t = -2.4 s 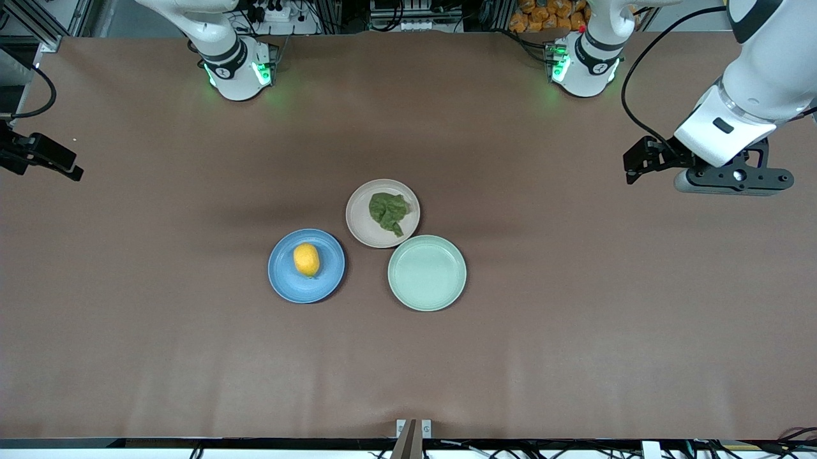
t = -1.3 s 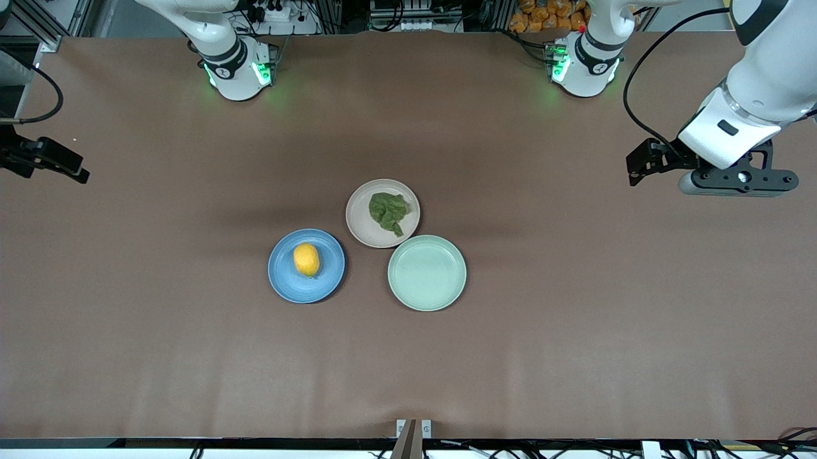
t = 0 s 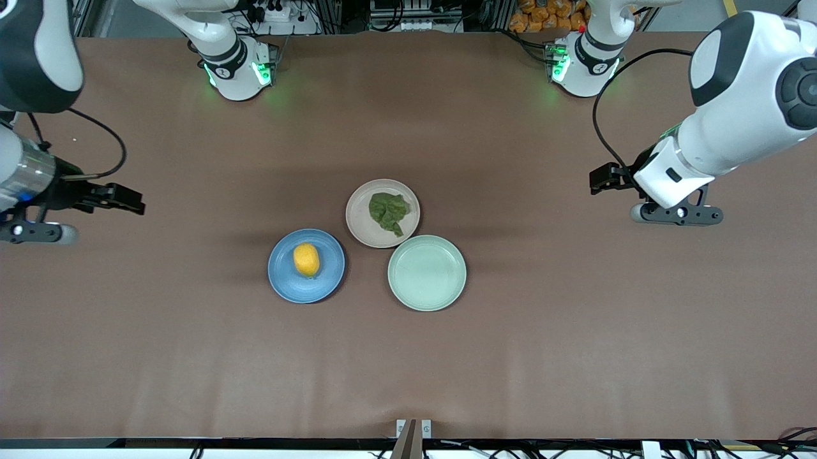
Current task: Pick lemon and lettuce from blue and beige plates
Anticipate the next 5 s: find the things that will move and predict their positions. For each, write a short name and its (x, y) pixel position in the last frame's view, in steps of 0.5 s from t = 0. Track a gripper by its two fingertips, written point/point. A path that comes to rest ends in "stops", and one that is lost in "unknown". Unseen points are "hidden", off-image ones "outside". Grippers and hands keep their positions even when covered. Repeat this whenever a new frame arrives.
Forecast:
robot's left gripper: (594, 191)/(638, 194) (586, 197)/(629, 200) (582, 201)/(625, 203) (579, 205)/(620, 207) (573, 211)/(614, 214) (553, 216)/(593, 216) (529, 221)/(569, 219) (511, 218)/(550, 215) (511, 219)/(549, 216) (509, 221)/(547, 218) (501, 223)/(538, 219)
robot's right gripper: (95, 208)/(142, 210) (146, 221)/(188, 222) (207, 242)/(246, 244) (255, 263)/(292, 264) (274, 268)/(308, 268) (282, 265)/(316, 265) (291, 264)/(323, 263) (296, 263)/(328, 262) (298, 263)/(325, 263) (302, 264)/(322, 264) (296, 264)/(315, 265)

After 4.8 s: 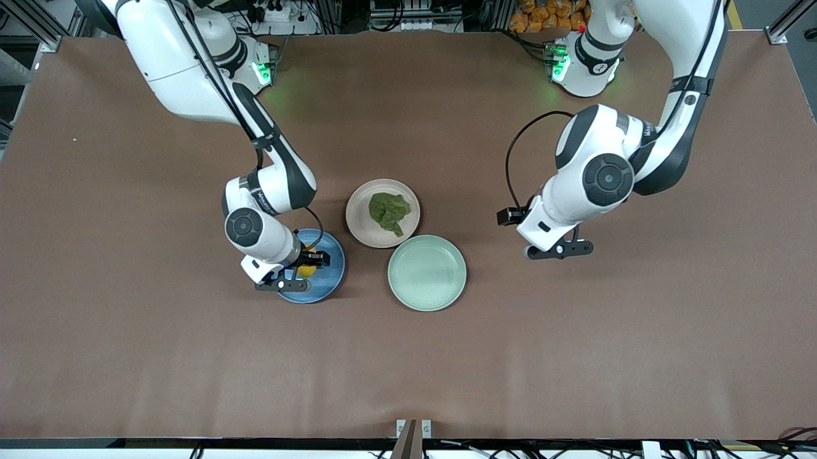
yellow lemon: (305, 261) (291, 264) (244, 270) (192, 275) (140, 270) (162, 267) (181, 264) (191, 262) stops
robot's left gripper: (506, 222)/(544, 219) (495, 225)/(532, 221) (464, 224)/(500, 216) (415, 217)/(449, 208) (380, 212)/(413, 204) (379, 211)/(410, 204) (376, 213)/(407, 206) (375, 215)/(406, 209) (381, 214)/(396, 210) (387, 210)/(388, 210) (410, 212)/(411, 212)
robot's right gripper: (300, 264)/(319, 264) (287, 267)/(307, 267) (237, 276)/(258, 274) (187, 281)/(209, 277) (141, 274)/(163, 272) (161, 273)/(182, 271) (180, 270)/(200, 268) (190, 267)/(210, 265) (193, 268)/(213, 265) (184, 268)/(216, 264) (182, 267)/(214, 262)

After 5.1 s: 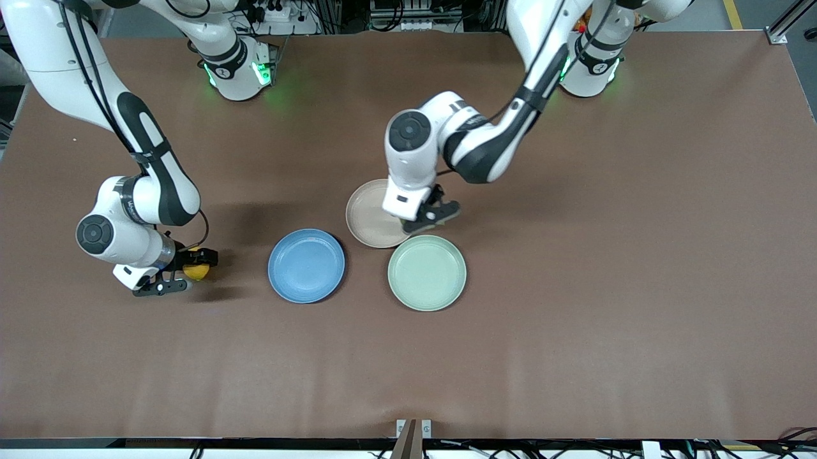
yellow lemon: (195, 264) (203, 262) (210, 260) stops
robot's left gripper: (416, 215)/(417, 214) (467, 236)/(468, 235) (543, 263)/(545, 262) (601, 275)/(608, 273) (589, 261)/(624, 252) (600, 223)/(639, 214) (616, 205)/(657, 197) (640, 201)/(690, 198) (656, 165)/(710, 166) (643, 156)/(698, 158) (643, 157)/(698, 162)
robot's right gripper: (183, 267)/(215, 262) (196, 265)/(227, 260) (200, 263)/(232, 259) (202, 258)/(234, 253) (200, 252)/(232, 248) (195, 246)/(228, 241) (192, 234)/(225, 230) (189, 227)/(223, 223) (180, 222)/(215, 217) (171, 211)/(207, 206) (155, 202)/(194, 197)

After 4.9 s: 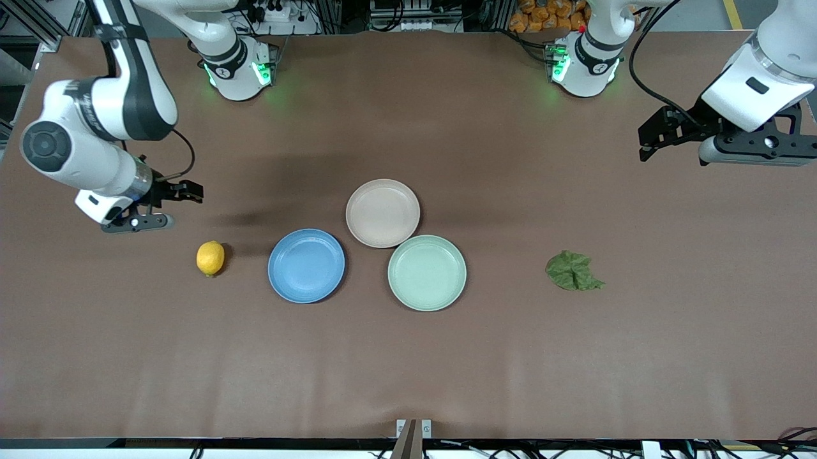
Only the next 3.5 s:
robot's right gripper: (162, 204)/(200, 199) (135, 193)/(176, 188) (99, 184)/(145, 179) (65, 175)/(118, 171) (29, 159)/(88, 154) (38, 177)/(94, 174) (40, 191)/(94, 188) (40, 191)/(94, 189)

